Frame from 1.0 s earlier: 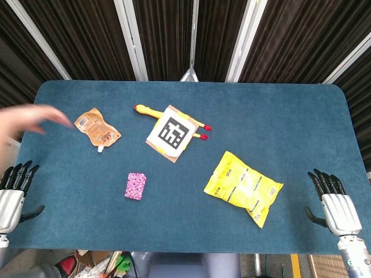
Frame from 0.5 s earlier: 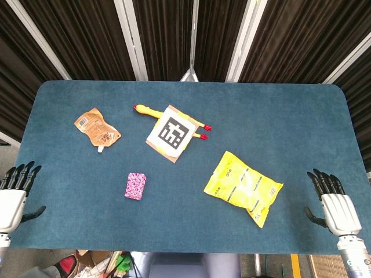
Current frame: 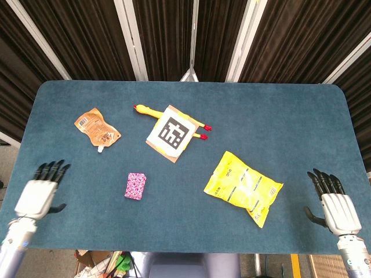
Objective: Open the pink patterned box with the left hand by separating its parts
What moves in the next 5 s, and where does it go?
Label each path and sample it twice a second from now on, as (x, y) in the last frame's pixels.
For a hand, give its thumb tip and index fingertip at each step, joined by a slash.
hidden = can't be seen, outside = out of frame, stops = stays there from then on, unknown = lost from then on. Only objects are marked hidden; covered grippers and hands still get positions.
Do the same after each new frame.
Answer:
pink patterned box lid: (136, 186) (136, 186) (136, 186) (136, 186) (130, 181) (115, 177) (103, 182) stops
left robot hand: (66, 205)/(70, 164) (103, 200)/(112, 163) (126, 202)/(137, 167) (130, 200)/(141, 170) (128, 195)/(138, 166) (110, 193)/(121, 161) (97, 197)/(106, 161) (107, 195)/(115, 158) (128, 199)/(140, 164) (133, 197)/(145, 168) (137, 198)/(148, 168)

